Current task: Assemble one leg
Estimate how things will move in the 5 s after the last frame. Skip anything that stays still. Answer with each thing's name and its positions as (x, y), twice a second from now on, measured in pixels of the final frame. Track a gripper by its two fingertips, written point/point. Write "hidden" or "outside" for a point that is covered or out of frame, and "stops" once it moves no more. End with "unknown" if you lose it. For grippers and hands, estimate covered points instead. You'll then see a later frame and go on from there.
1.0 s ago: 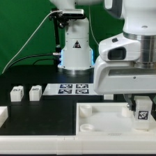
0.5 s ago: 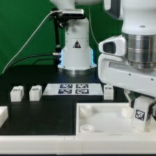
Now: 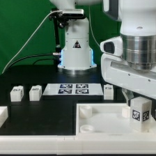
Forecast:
gripper: (137, 108)/(153, 114) (127, 112)/outside (130, 115)/(155, 107) (133, 115)/(152, 106) (136, 113)/(147, 109) (135, 111)/(149, 112) (137, 110)/(150, 114) (129, 108)/outside (128, 114)/outside (131, 119)/(153, 108) (137, 115)/(147, 111)

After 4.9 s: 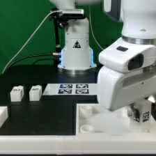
white table leg with tags: (141, 115) (141, 114) (141, 114) (140, 115) (141, 115) (141, 115) (141, 115) (142, 115) (142, 115) (135, 114) (138, 113)
white square tabletop: (115, 121) (115, 121) (115, 120) (115, 120) (115, 121) (115, 121) (115, 121) (115, 121) (115, 120) (105, 116) (110, 119)
gripper: (136, 116)/(149, 110) (136, 113)/(149, 111) (135, 111)/(149, 114) (137, 110)/(148, 115) (129, 109)/outside (129, 113)/outside (130, 117)/(154, 107) (136, 114)/(147, 110) (136, 112)/(150, 112) (130, 110)/(144, 114) (120, 108)/(149, 117)

